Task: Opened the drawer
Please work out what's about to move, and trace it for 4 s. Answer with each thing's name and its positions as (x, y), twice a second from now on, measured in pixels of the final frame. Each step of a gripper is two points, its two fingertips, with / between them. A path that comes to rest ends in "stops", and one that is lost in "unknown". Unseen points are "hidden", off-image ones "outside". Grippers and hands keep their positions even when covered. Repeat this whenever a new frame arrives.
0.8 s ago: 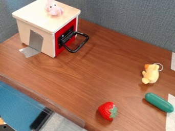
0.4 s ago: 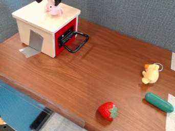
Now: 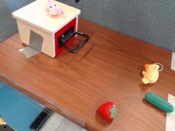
wooden drawer with red front and black handle: (53, 31) (53, 31) (53, 31) (53, 31) (54, 31) (62, 35) (70, 39) (76, 41) (77, 42)
black robot gripper: (60, 0)/(77, 2) (76, 14)/(93, 24) (77, 34)/(91, 46) (74, 47)/(84, 58) (75, 51)/(79, 54) (84, 53)/(89, 57) (94, 57)/(98, 61) (101, 58)/(106, 64) (106, 48)/(118, 58)

